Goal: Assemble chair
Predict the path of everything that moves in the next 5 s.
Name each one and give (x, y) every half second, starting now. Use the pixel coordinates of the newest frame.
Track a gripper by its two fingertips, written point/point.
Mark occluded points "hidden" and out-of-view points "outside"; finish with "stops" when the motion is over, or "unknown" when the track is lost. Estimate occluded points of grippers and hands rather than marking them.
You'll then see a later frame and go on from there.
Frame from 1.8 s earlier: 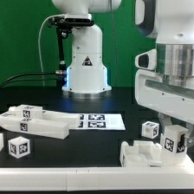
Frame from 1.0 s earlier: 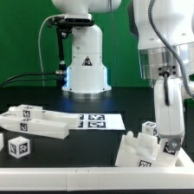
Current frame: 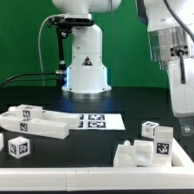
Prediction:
gripper: (185, 120)/(188, 132) (179, 119)/(185, 130) (163, 113)/(178, 120) (139, 114)/(165, 117) (132, 112)/(160, 114) (113, 114)/(146, 112) (104, 116)/(138, 113) (78, 112)/(108, 106) (71, 113)/(100, 107) (55, 110)/(83, 105) (40, 110)/(66, 104)

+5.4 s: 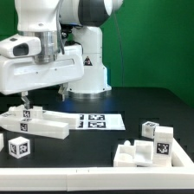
white chair leg: (27, 112) (27, 112) (27, 112) (27, 112) (29, 111) (53, 109) (77, 110) (90, 112) (95, 115) (98, 119) (100, 123)
gripper: (31, 107)/(56, 101) (27, 110)/(50, 103) (24, 112)/(45, 104) (18, 115)/(38, 108) (24, 113)/(33, 110) (44, 108)/(54, 106) (70, 109)/(82, 108) (82, 110)/(94, 110) (91, 115)/(103, 115) (96, 122)/(108, 122) (95, 126)/(106, 127)

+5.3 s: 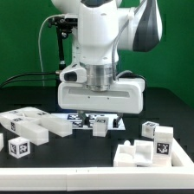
white chair leg: (101, 126) (101, 126) (101, 126) (101, 126) (101, 126) (101, 126) (101, 126) (102, 116) (105, 105) (112, 99) (117, 96)
gripper: (89, 125)/(112, 127) (91, 123)/(118, 124) (86, 117)/(112, 118) (85, 118)/(111, 120) (87, 120)/(113, 124) (83, 123)/(110, 124) (89, 124)/(112, 126) (94, 124)/(106, 125) (97, 103)/(109, 103) (106, 92)/(120, 91) (108, 86)/(123, 84)

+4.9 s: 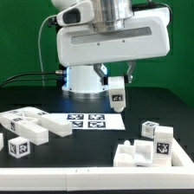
white chair seat: (142, 158) (142, 158) (142, 158) (142, 158) (141, 158) (141, 158) (141, 158) (141, 158) (141, 158) (145, 158) (150, 159)
white chair leg: (163, 147) (163, 147) (163, 147) (163, 147) (161, 147) (161, 147) (162, 146) (162, 146) (162, 146) (166, 146) (173, 146)
white chair leg: (117, 94) (118, 103) (120, 111) (121, 120) (124, 131) (124, 137) (122, 140) (121, 141) (121, 141) (125, 141) (132, 142)
gripper: (108, 85)/(123, 83) (104, 82)/(121, 81) (110, 95)/(126, 95) (112, 105)/(129, 105) (118, 117)/(134, 117) (117, 125)/(133, 125) (114, 125)/(136, 126) (105, 125)/(142, 124) (105, 125)/(143, 123) (116, 124)/(132, 125) (127, 125)/(138, 128)

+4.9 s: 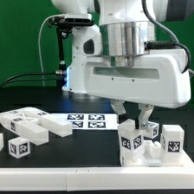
white chair leg: (131, 142) (134, 143) (135, 143) (135, 143) (136, 143) (135, 143) (136, 144) stops
gripper: (125, 125)/(138, 127) (133, 125)/(138, 129) (127, 125)/(149, 129) (117, 128)/(154, 130) (123, 132)/(151, 133) (129, 131)/(143, 133) (136, 130)/(142, 135) (128, 130)/(158, 137) (119, 131)/(157, 133) (122, 131)/(151, 132) (128, 131)/(142, 134)

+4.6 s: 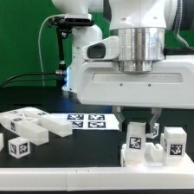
gripper: (127, 131)/(146, 132) (128, 131)/(140, 135) (131, 130)/(134, 136) (122, 129)/(152, 135) (114, 134)/(152, 135) (125, 134)/(141, 135) (130, 133)/(136, 137) (129, 131)/(139, 139) (120, 135)/(151, 141) (117, 137)/(155, 138) (127, 137)/(143, 139)

